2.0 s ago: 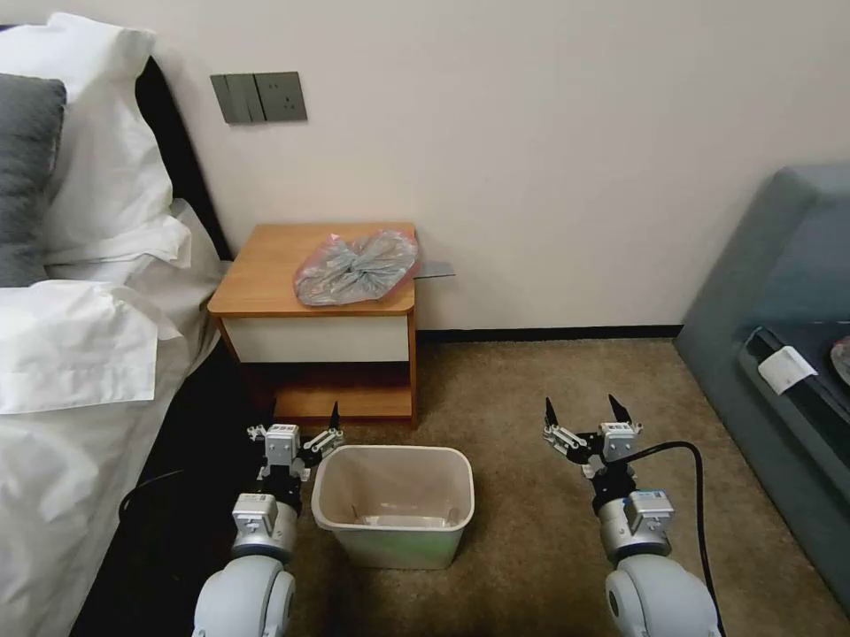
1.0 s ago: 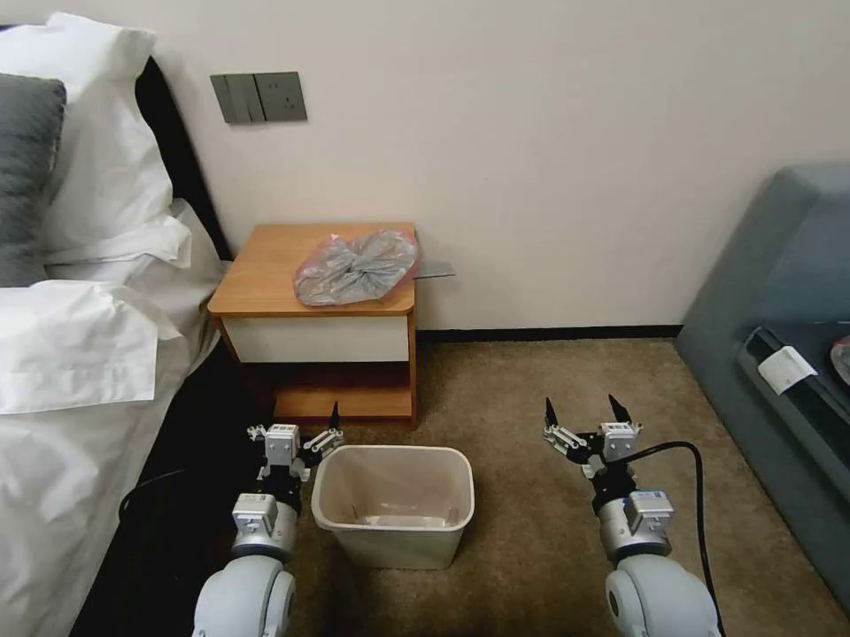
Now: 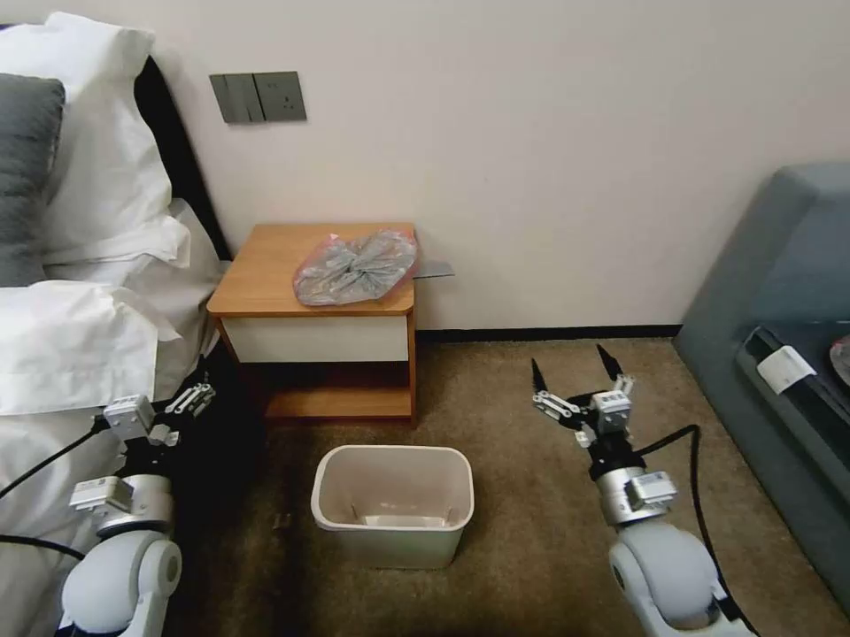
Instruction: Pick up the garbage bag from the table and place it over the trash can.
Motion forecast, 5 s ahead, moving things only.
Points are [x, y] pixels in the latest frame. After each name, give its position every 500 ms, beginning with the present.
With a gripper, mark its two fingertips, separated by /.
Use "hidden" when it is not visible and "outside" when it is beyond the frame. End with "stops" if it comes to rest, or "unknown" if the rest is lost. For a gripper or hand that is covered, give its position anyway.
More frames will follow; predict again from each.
gray garbage bag with red rim: [359, 268] [359, 268] [359, 268] [359, 268] [359, 268] [355, 267] [361, 283] [348, 381] [339, 475] [337, 506] [335, 505]
robot's left gripper: [129, 368]/[200, 355] [263, 391]/[318, 389] [248, 404]/[306, 400] [230, 403]/[289, 398] [224, 405]/[284, 401] [233, 409]/[293, 405] [209, 422]/[270, 415] [179, 427]/[242, 413] [190, 433]/[252, 420] [212, 430]/[271, 419] [212, 407]/[271, 398]
robot's right gripper: [601, 350]/[537, 363] [514, 274]/[468, 311] [440, 245]/[422, 287] [437, 244]/[424, 284] [437, 257]/[431, 276] [428, 267]/[428, 267] [440, 284]/[440, 284] [434, 362]/[433, 362] [420, 453]/[420, 453] [430, 464]/[430, 465] [432, 464]/[423, 479]

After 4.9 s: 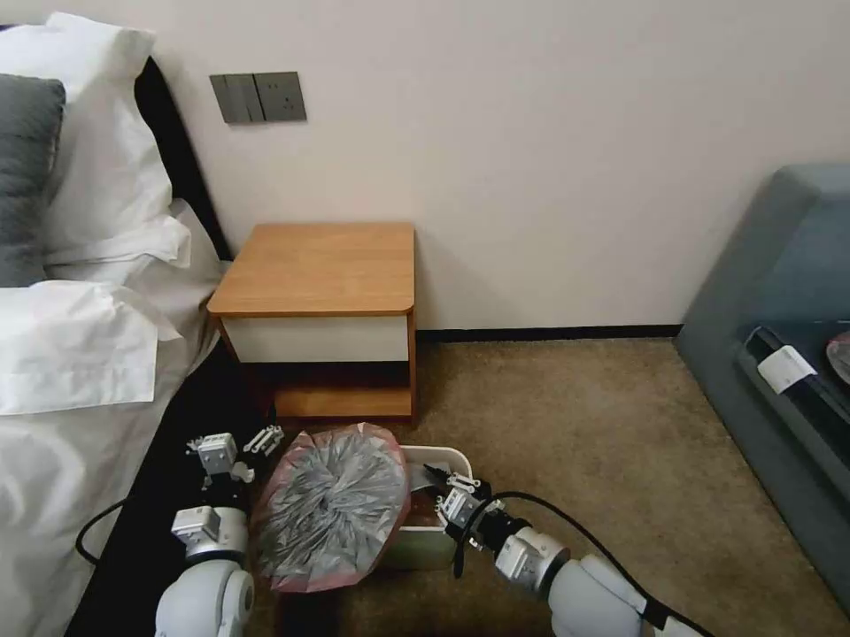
gray garbage bag with red rim: [333, 507] [339, 499] [339, 499] [341, 498] [352, 495] [359, 494] [360, 494] [362, 493] [363, 493] [364, 491] [359, 479]
robot's left gripper: [212, 408]/[271, 398] [212, 400]/[273, 391] [268, 428]/[330, 421] [282, 480]/[330, 469] [304, 488]/[356, 473] [285, 483]/[337, 467] [275, 474]/[334, 465] [288, 473]/[334, 460] [283, 465]/[339, 455] [300, 485]/[349, 474] [313, 484]/[344, 476]
robot's right gripper: [430, 466]/[423, 478] [501, 437]/[474, 484] [537, 393]/[494, 437] [540, 393]/[495, 432] [537, 394]/[492, 433] [531, 396]/[486, 435] [528, 399]/[483, 438] stops

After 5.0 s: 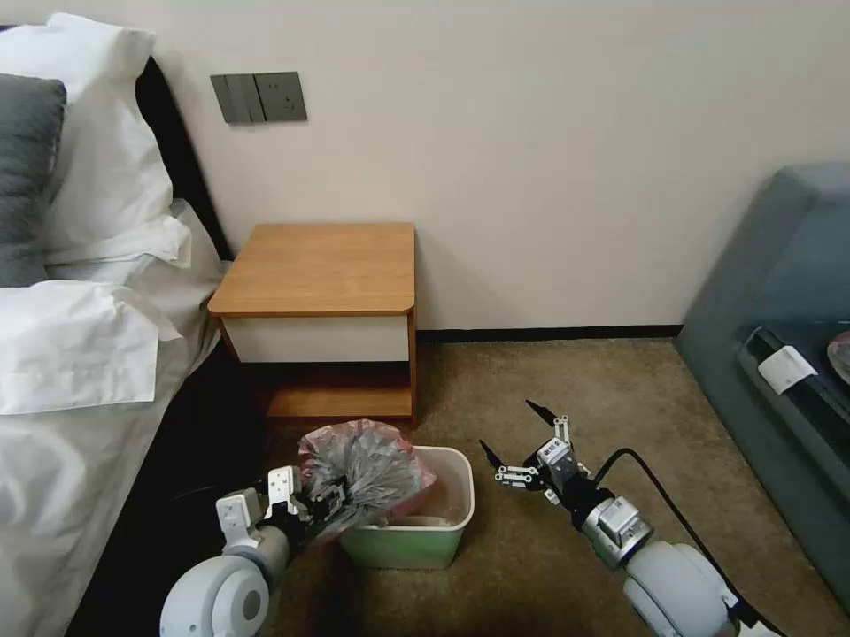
gray garbage bag with red rim: [359, 479] [355, 483] [341, 479] [319, 430] [327, 433] [327, 433] [327, 438] [323, 439] [328, 433] [334, 426] [344, 424]
pale green trash can: [393, 506] [393, 503] [380, 498] [355, 430] [365, 430] [367, 426] [365, 429] [363, 430] [363, 434] [364, 437] [358, 434]
robot's left gripper: [313, 484]/[344, 476] [329, 484]/[333, 482] [311, 476]/[315, 476] [281, 415]/[285, 414] [288, 407]/[293, 406] [287, 399]/[291, 399] [286, 402]/[291, 402] [283, 405]/[288, 405] [278, 410]/[283, 410] stops
robot's right gripper: [529, 404]/[483, 442] [531, 401]/[484, 439] [520, 393]/[468, 425] [452, 421]/[398, 427] [424, 431]/[371, 432] [407, 424]/[356, 422] [390, 416]/[361, 415] [377, 413]/[374, 413] [373, 413]/[372, 413] [395, 381]/[395, 381] [436, 368]/[435, 368]

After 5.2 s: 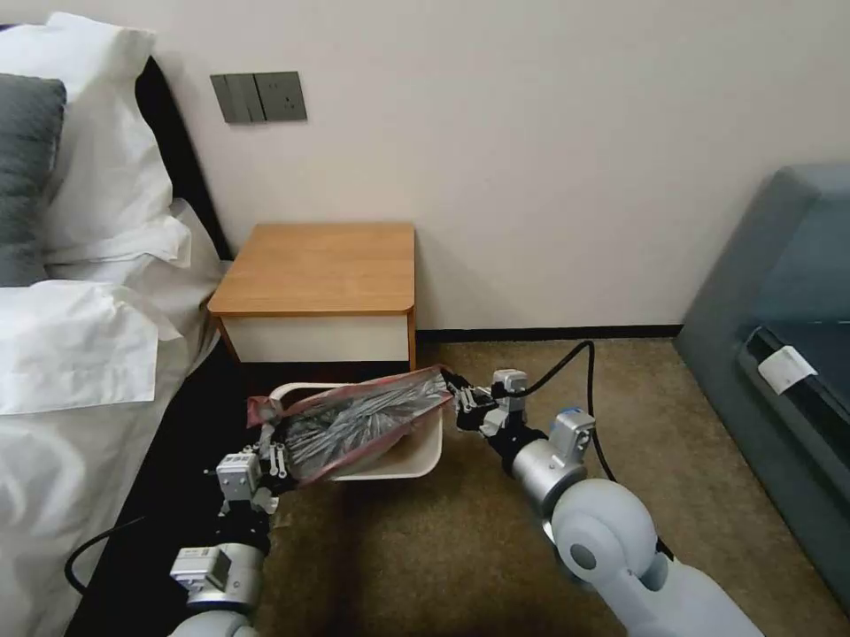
gray garbage bag with red rim: [348, 423] [347, 419] [349, 423] [354, 429] [359, 436] [364, 439] [372, 437] [378, 429] [369, 420] [352, 421] [339, 417]
pale green trash can: [355, 431] [345, 424] [345, 424] [351, 427] [358, 433] [364, 438] [373, 446] [378, 443] [365, 428] [344, 424] [333, 419]
robot's left gripper: [276, 411]/[280, 410] [246, 394]/[251, 394] [265, 397]/[270, 397] [277, 393]/[282, 394] [287, 400]/[291, 401] [290, 401]/[295, 402] [308, 411]/[312, 413] [316, 408]/[320, 409] [280, 387]/[285, 388] [260, 407]/[264, 407] [245, 418]/[249, 417]
robot's right gripper: [445, 372]/[445, 372] [477, 381]/[462, 386] [448, 355]/[406, 398] [379, 358]/[351, 403] [352, 377]/[342, 395] [351, 391]/[351, 392] [354, 353]/[354, 353] [377, 350]/[376, 350] [406, 354]/[403, 358] [451, 332]/[425, 364] [500, 359]/[444, 372]

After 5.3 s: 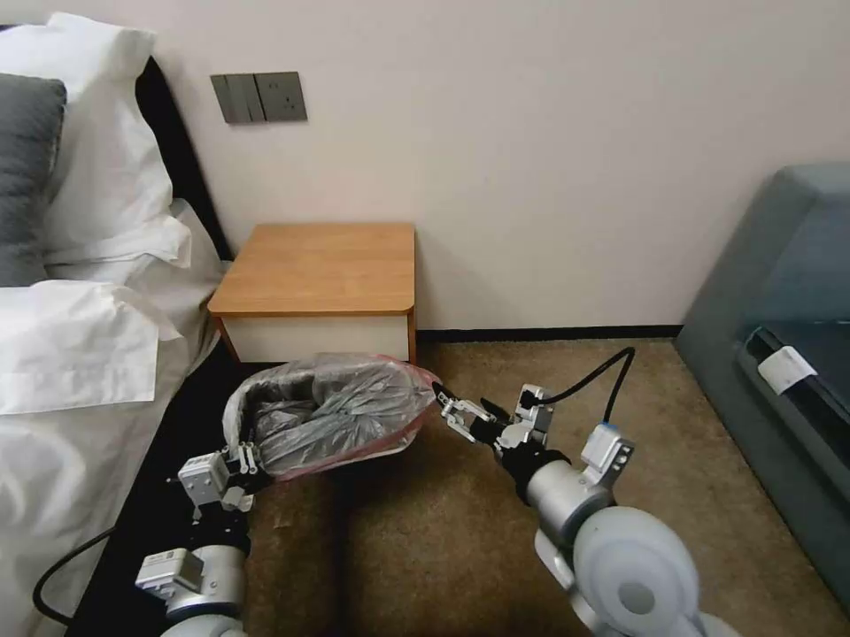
gray garbage bag with red rim: [331, 415] [332, 415] [330, 411] [325, 407] [335, 406] [353, 399] [357, 402] [368, 425] [340, 423] [348, 450] [354, 454]
pale green trash can: [325, 415] [326, 415] [325, 411] [321, 406] [329, 403] [351, 398] [353, 402] [345, 425] [333, 425] [347, 450] [353, 455]
robot's left gripper: [242, 413]/[246, 412] [245, 413]/[249, 412] [242, 408]/[247, 407] [237, 407]/[241, 406] [243, 408]/[246, 406] [271, 404]/[274, 402] [277, 406]/[280, 404] [262, 433]/[266, 431] [254, 433]/[258, 431] [269, 435]/[273, 434] [282, 427]/[287, 427]
robot's right gripper: [484, 401]/[437, 385] [459, 405]/[425, 388] [441, 401]/[429, 395] [430, 409]/[430, 408] [445, 412]/[445, 412] [459, 407]/[459, 407] [475, 406]/[474, 406] [535, 400]/[503, 409] [510, 430]/[457, 443] [451, 351]/[404, 390] [392, 434]/[387, 448]

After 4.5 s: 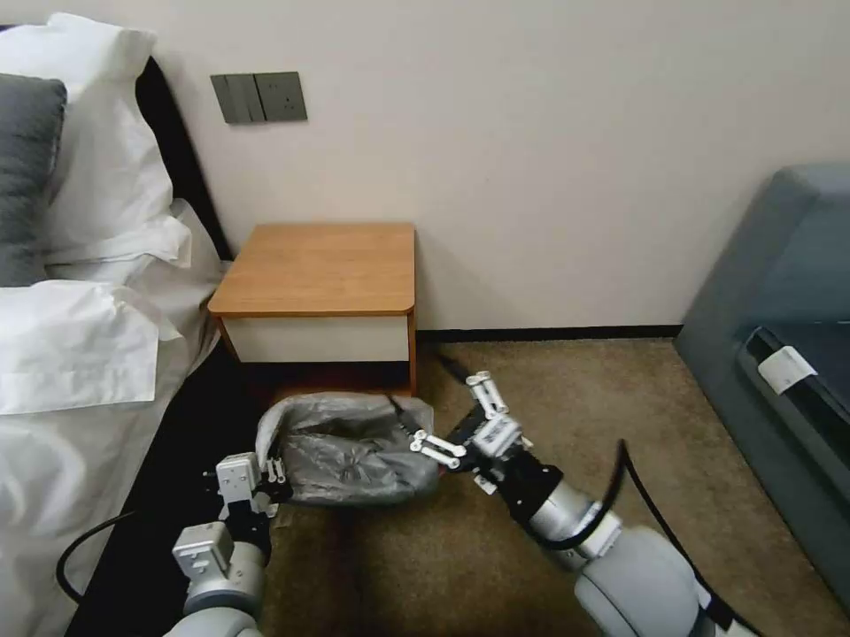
gray garbage bag with red rim: [348, 450] [354, 454] [355, 457] [363, 462] [371, 464] [382, 466] [411, 497] [419, 516] stops
pale green trash can: [347, 450] [353, 455] [355, 458] [363, 464] [370, 465] [379, 468] [402, 497] [410, 516] stops
robot's left gripper: [269, 435]/[273, 434] [282, 427]/[287, 427] [285, 423]/[290, 423] [296, 425]/[301, 426] [305, 432]/[309, 432] [295, 428]/[299, 427] [324, 455]/[328, 454] [339, 490]/[347, 488] [322, 493]/[361, 483] [303, 494]/[358, 479] [256, 428]/[318, 420]
robot's right gripper: [451, 351]/[404, 390] [392, 434]/[387, 448] [344, 464]/[344, 465] [335, 458]/[335, 458] [329, 456]/[329, 456] [357, 432]/[353, 439] [461, 342]/[426, 371] [482, 349]/[427, 382] [482, 352]/[427, 385] [481, 350]/[426, 382] [531, 375]/[471, 393]

